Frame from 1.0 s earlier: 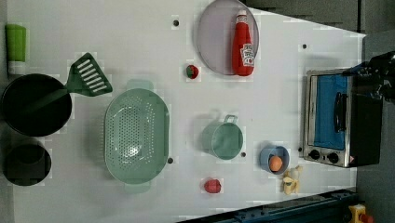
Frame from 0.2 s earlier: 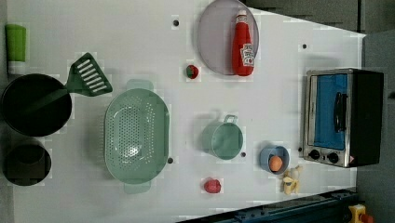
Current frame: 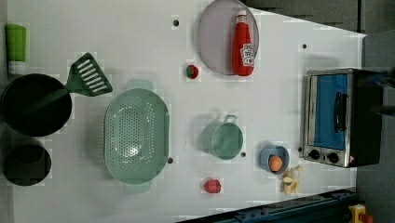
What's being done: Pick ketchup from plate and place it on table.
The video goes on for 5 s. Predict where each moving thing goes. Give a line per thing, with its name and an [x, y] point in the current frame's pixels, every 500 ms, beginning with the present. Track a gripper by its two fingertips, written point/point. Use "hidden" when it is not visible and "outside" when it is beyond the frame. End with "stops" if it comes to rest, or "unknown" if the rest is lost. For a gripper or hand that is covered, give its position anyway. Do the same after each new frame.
red ketchup bottle: [243, 46] [243, 46] [243, 46] [242, 44] [242, 42] [241, 39] [243, 38] [257, 39] [315, 39] [356, 59] [322, 97]
black robot gripper: [360, 79]/[372, 110] [274, 82]/[294, 96] [256, 74]/[275, 81] [246, 65]/[262, 69] [236, 56]/[249, 57] [227, 48]/[237, 45] [230, 47]/[239, 43] [243, 47]/[253, 44] [297, 46]/[309, 44] [336, 68]/[348, 67] [306, 102]/[318, 100]

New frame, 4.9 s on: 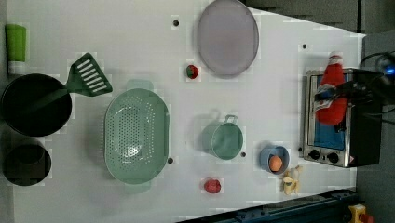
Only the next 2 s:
red ketchup bottle: [331, 92] [293, 111] [278, 110] [263, 110] [268, 113]
black robot gripper: [315, 98]/[327, 95] [278, 115]/[290, 113] [265, 115]/[275, 113] [264, 109]/[281, 116] [293, 93]/[311, 105]

